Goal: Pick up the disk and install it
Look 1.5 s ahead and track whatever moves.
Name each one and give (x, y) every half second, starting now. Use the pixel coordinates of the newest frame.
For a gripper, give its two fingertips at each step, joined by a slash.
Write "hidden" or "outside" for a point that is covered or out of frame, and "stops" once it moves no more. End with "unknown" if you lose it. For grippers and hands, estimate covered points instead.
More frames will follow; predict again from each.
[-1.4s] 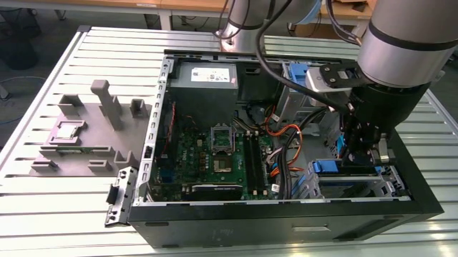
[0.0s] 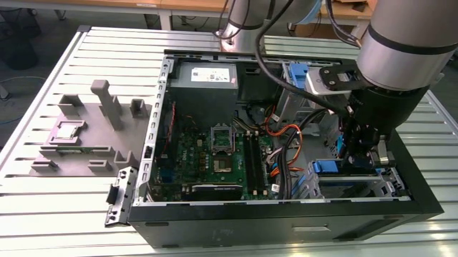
gripper: (348, 158)/(351, 165) (352, 153)/(355, 160) (355, 149)/(358, 156) (356, 152)/(356, 153)

